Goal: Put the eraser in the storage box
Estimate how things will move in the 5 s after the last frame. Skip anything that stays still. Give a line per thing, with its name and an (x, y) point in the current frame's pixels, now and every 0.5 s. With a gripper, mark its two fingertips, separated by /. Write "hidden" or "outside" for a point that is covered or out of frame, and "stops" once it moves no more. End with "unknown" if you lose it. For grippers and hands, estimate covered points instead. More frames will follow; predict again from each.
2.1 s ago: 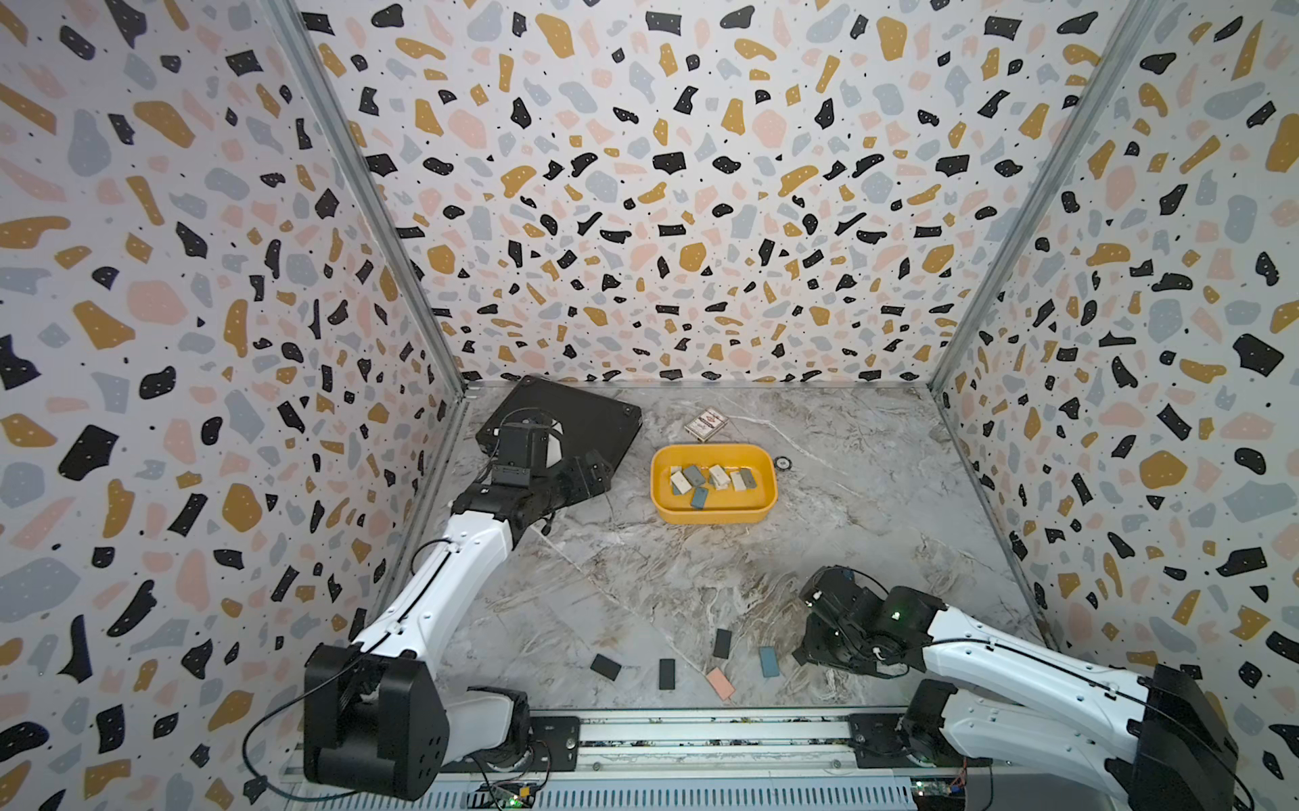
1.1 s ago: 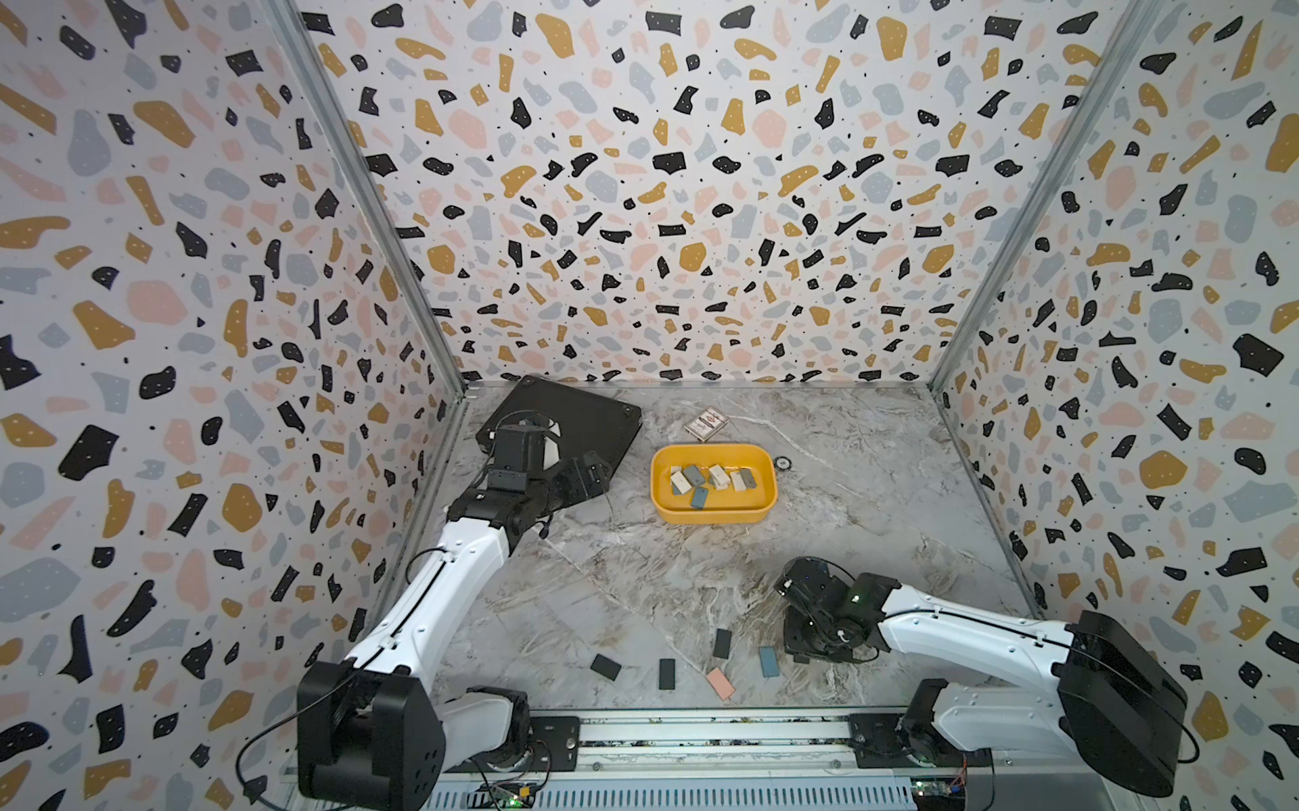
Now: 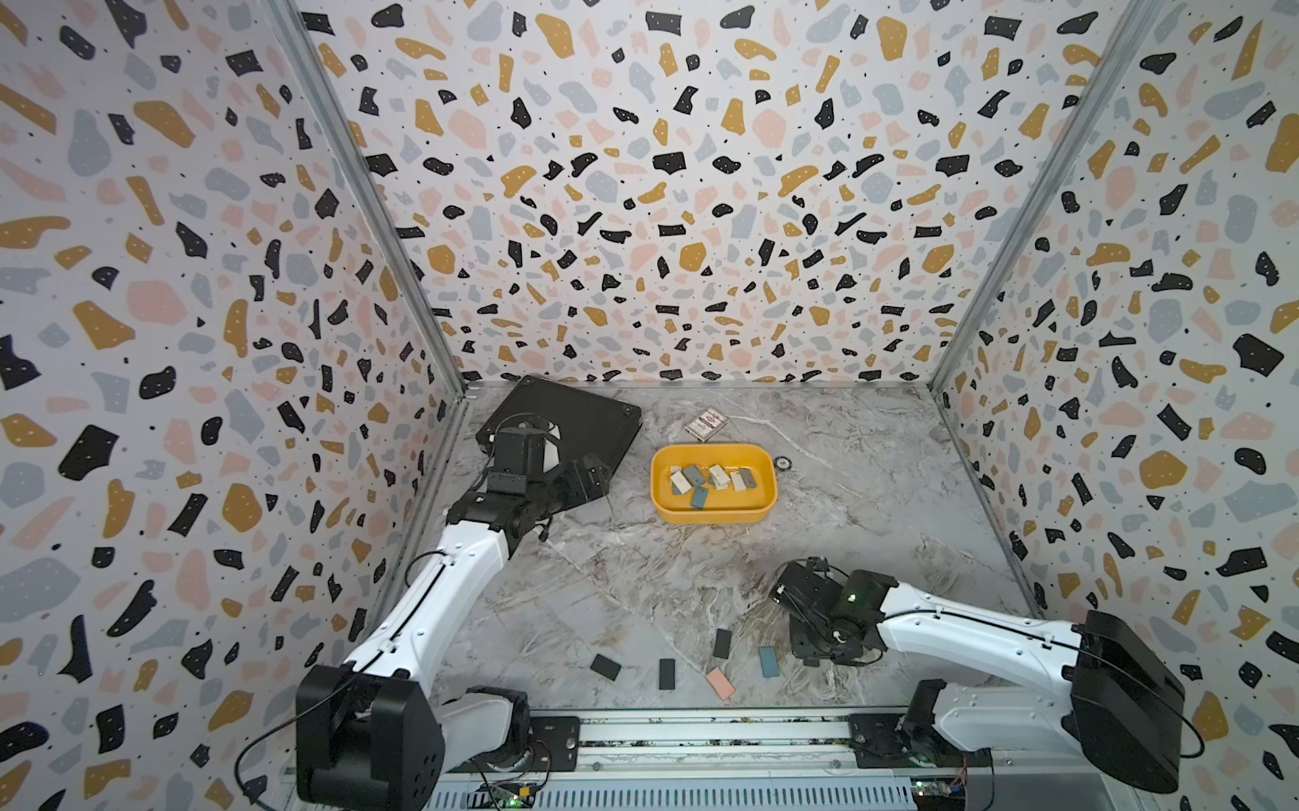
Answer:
robot's right gripper: (796, 642)/(820, 645) (797, 650)/(821, 652) (799, 651)/(810, 652) (768, 568)/(779, 568) (731, 486)/(741, 485) (710, 466)/(719, 464) (714, 470)/(723, 468) (711, 468)/(722, 467) (713, 473)/(733, 470) (749, 546)/(775, 539) (779, 643)/(806, 635)

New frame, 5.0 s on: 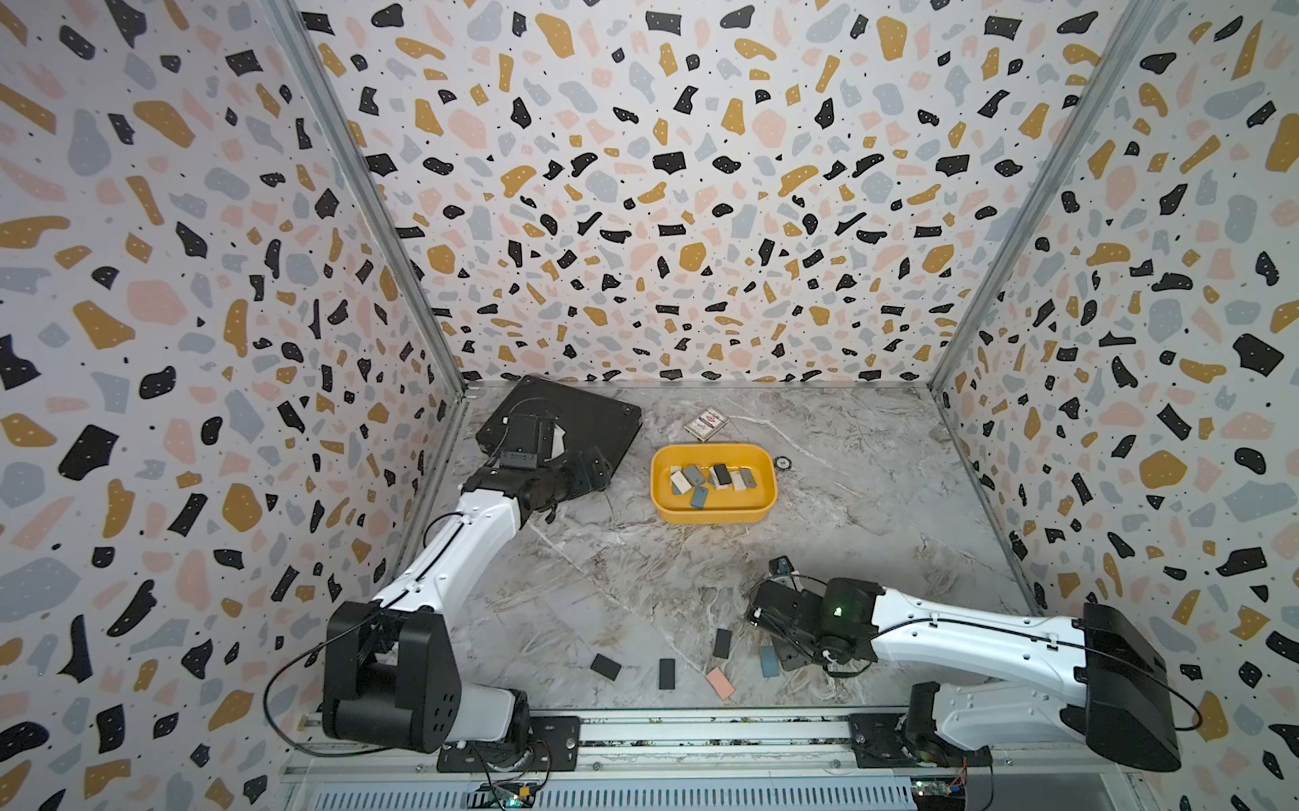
blue eraser: (769, 661) (769, 661) hidden hidden hidden hidden hidden hidden hidden hidden (751, 478)
robot's left gripper: (566, 486)/(610, 468) (564, 492)/(609, 473) (563, 493)/(607, 475) (563, 494)/(608, 476) (563, 495)/(608, 476) (564, 477)/(608, 458) (565, 441)/(610, 423) stops
robot's right gripper: (779, 643)/(806, 635) (759, 658)/(786, 651) (754, 672)/(782, 664) (757, 673)/(780, 667) (763, 668)/(773, 665) (750, 560)/(761, 558) (740, 483)/(750, 482) (742, 471)/(752, 470) (745, 474)/(754, 474) (737, 474)/(755, 474) (733, 507)/(757, 504)

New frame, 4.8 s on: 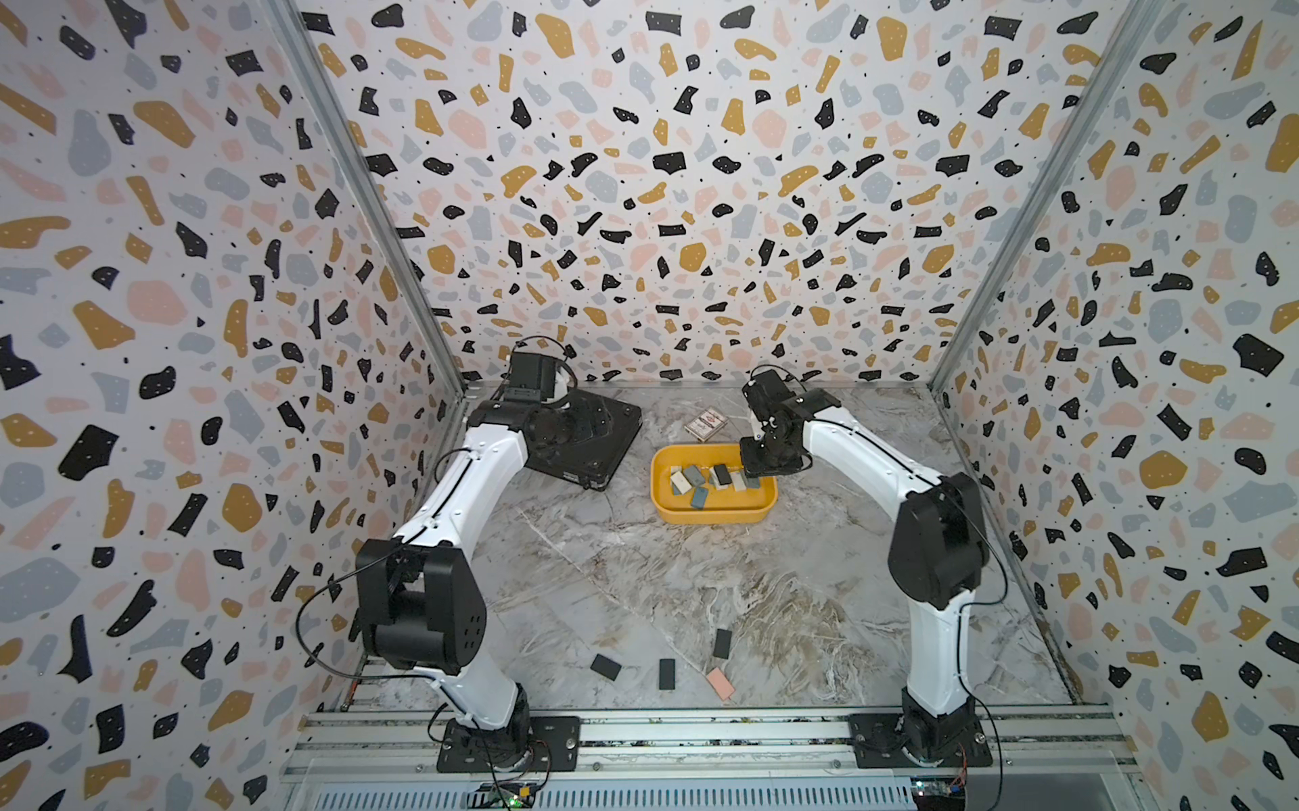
robot's left gripper: (567, 436)/(613, 420) (560, 466)/(606, 450) (558, 480)/(605, 465) (558, 482)/(605, 466) (558, 484)/(604, 468) (555, 483)/(601, 467) (550, 484)/(598, 467) (547, 451)/(596, 437) stops
robot's right gripper: (741, 469)/(762, 469) (737, 577)/(761, 573) (709, 620)/(735, 617) (708, 634)/(735, 633) (707, 646)/(733, 645) (710, 646)/(721, 645) (728, 554)/(739, 554) (746, 478)/(755, 478) (740, 468)/(748, 468) stops

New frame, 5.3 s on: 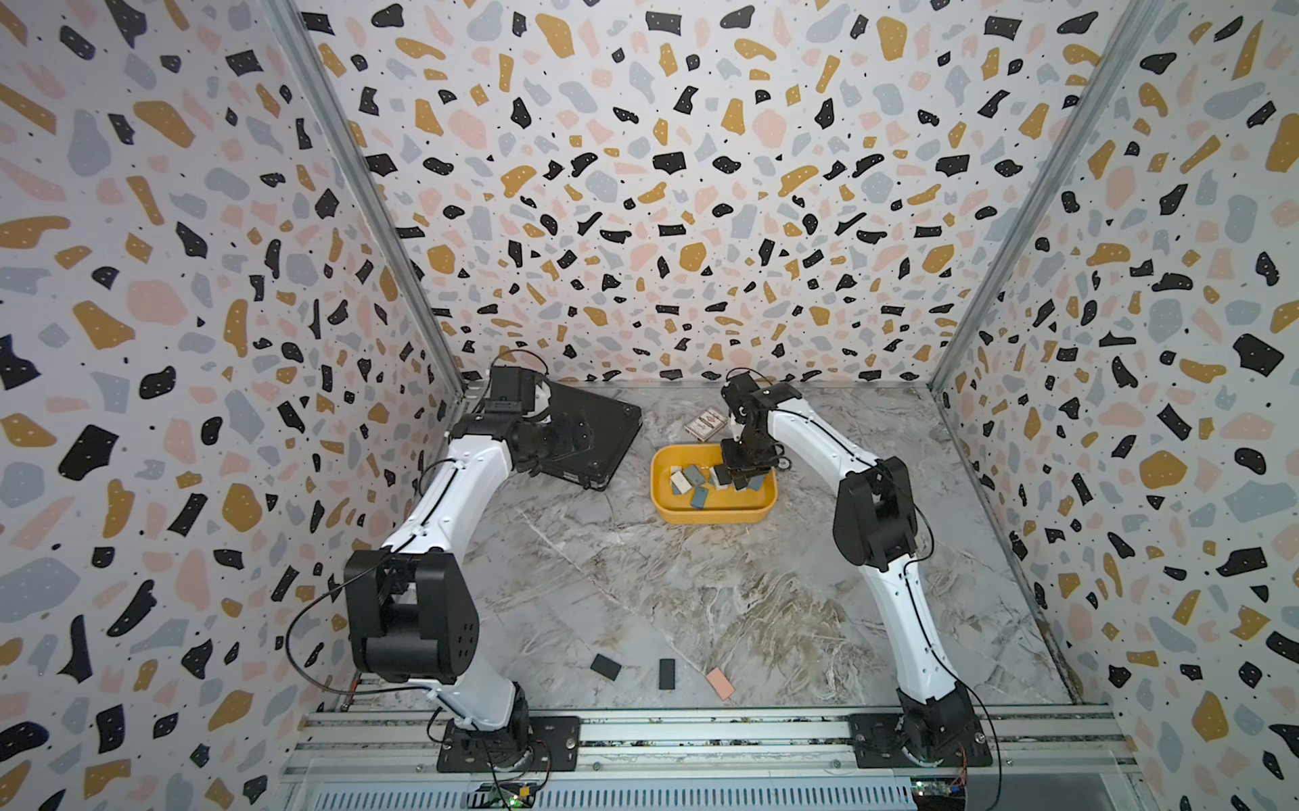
robot's left gripper: (547, 451)/(593, 436) (547, 451)/(594, 434) (545, 447)/(592, 431) (536, 471)/(585, 454) (531, 486)/(581, 468) (529, 489)/(579, 471) (529, 493)/(579, 475) (532, 494)/(581, 475) (534, 463)/(583, 445) stops
robot's right gripper: (727, 472)/(741, 472) (729, 473)/(745, 472) (726, 536)/(747, 528) (725, 654)/(744, 637) (719, 701)/(737, 679) (709, 699)/(728, 679) (713, 694)/(721, 686) (713, 560)/(722, 556) (723, 468)/(732, 466) stops

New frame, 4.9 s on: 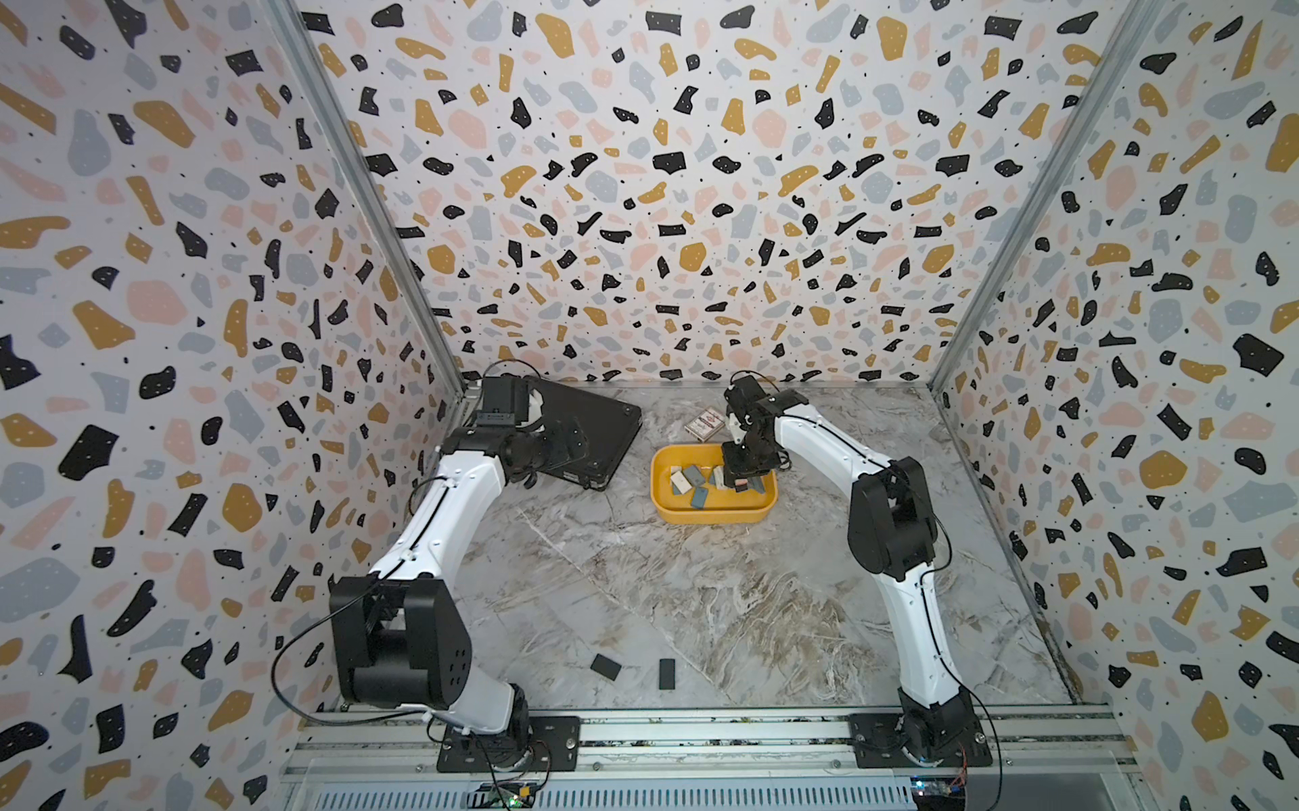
robot's left gripper: (541, 459)/(588, 442) (542, 459)/(589, 442) (541, 459)/(588, 442) (535, 452)/(583, 435) (528, 490)/(577, 471) (524, 499)/(574, 478) (522, 509)/(573, 489) (521, 509)/(572, 490) (520, 509)/(571, 490) (524, 500)/(574, 478) (530, 469)/(578, 448)
robot's right gripper: (730, 472)/(739, 471) (730, 474)/(741, 473) (724, 469)/(743, 467) (690, 543)/(714, 535) (684, 646)/(711, 633) (658, 669)/(686, 656) (651, 680)/(680, 668) (652, 683)/(669, 676) (661, 662)/(673, 657) (700, 506)/(711, 505) (695, 468)/(705, 466)

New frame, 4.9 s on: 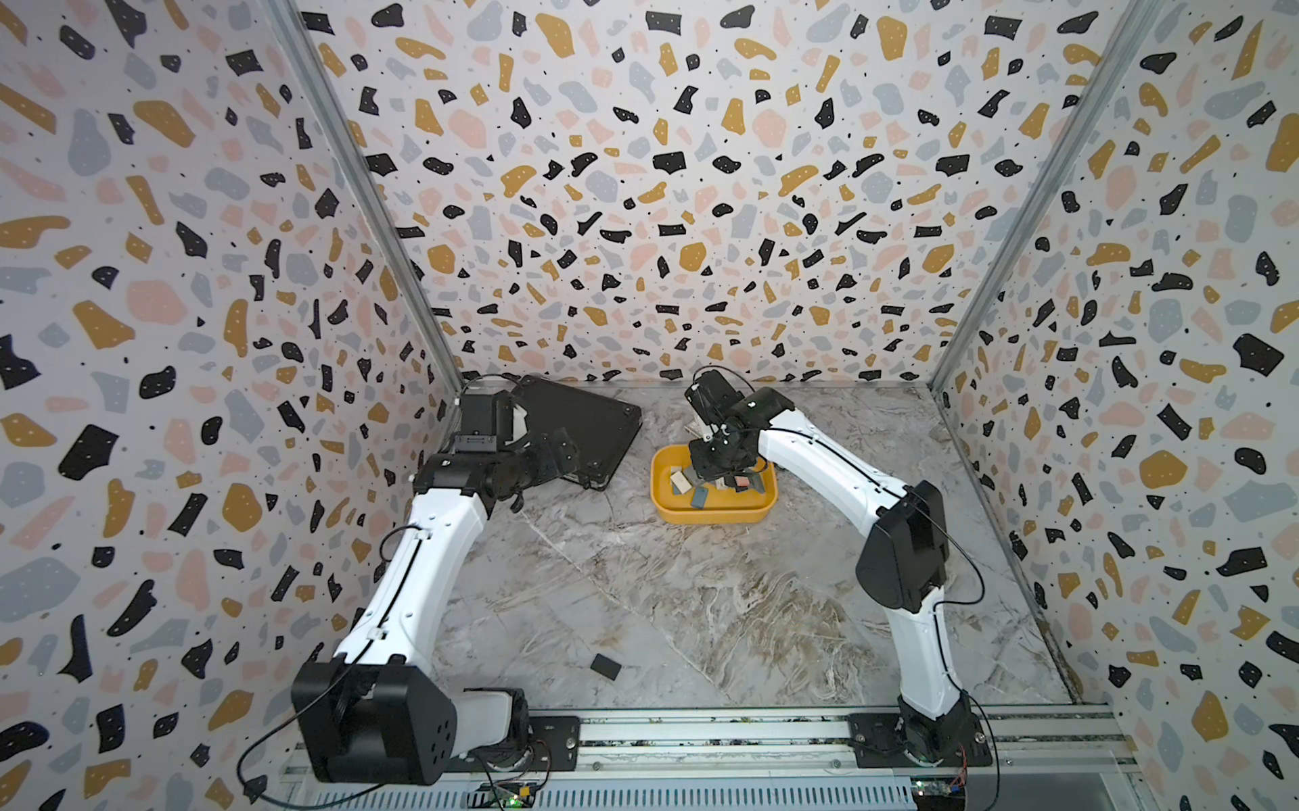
robot's left gripper: (528, 472)/(577, 451) (531, 469)/(580, 449) (532, 471)/(580, 451) (532, 471)/(579, 451) (531, 470)/(579, 449) (519, 463)/(568, 441) (511, 485)/(561, 462) (505, 499)/(557, 476) stops
robot's right gripper: (699, 467)/(709, 466) (689, 467)/(698, 465) (687, 464)/(697, 463) (683, 471)/(697, 469) (687, 469)/(708, 466) (659, 537)/(683, 519) (625, 648)/(643, 619) (603, 693)/(619, 662) (599, 685)/(614, 657) (602, 672)/(608, 661) (625, 595)/(634, 586)

